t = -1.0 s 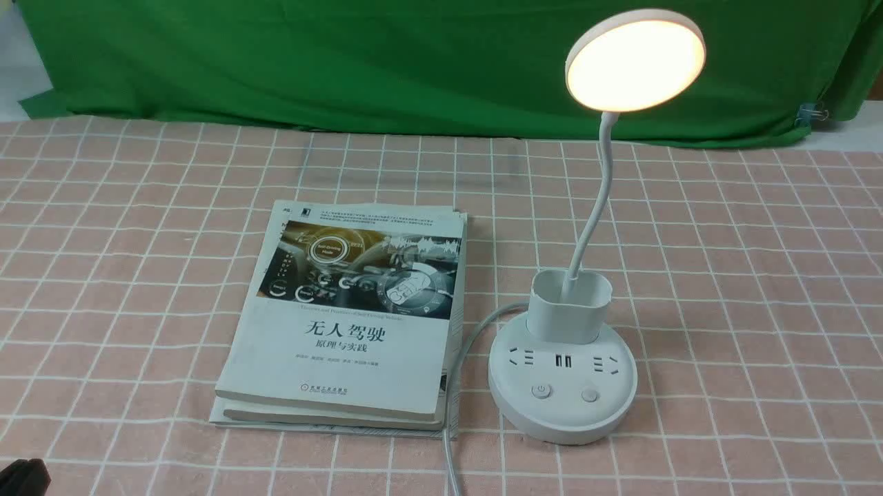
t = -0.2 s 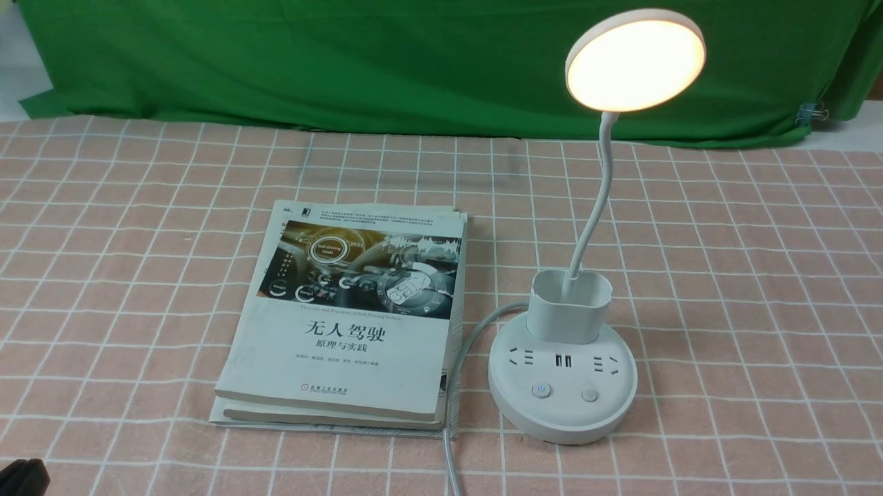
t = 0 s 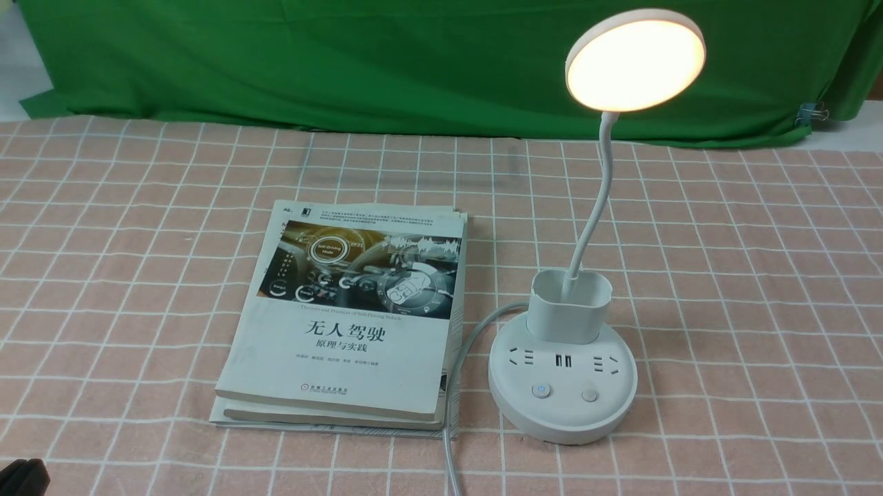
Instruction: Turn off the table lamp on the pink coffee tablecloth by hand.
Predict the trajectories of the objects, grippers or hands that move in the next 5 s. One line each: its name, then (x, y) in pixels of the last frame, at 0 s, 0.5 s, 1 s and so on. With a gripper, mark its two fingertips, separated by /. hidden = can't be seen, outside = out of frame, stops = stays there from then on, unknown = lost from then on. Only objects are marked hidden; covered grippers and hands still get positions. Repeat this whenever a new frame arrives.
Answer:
robot's right gripper: outside outside outside (798, 360)/(803, 360) (589, 360)/(593, 359) (564, 357)/(568, 356) (565, 356)/(569, 355) (563, 352)/(567, 351) (561, 359)/(565, 358) (566, 359)/(569, 358) (571, 336)/(575, 335)

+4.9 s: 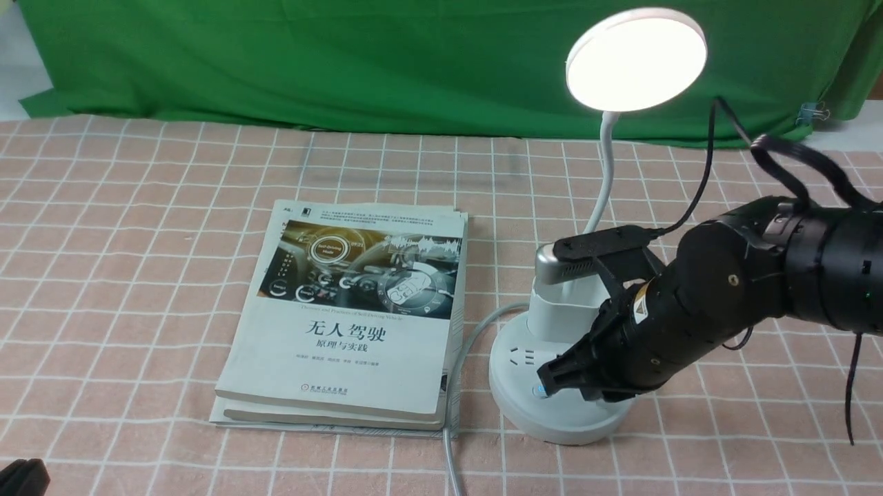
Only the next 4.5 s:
robot's right gripper: (566, 357)/(570, 356) (570, 333)/(574, 332) (566, 355)/(570, 354) (647, 351)/(651, 349) (750, 395)/(754, 393) outside outside outside stops

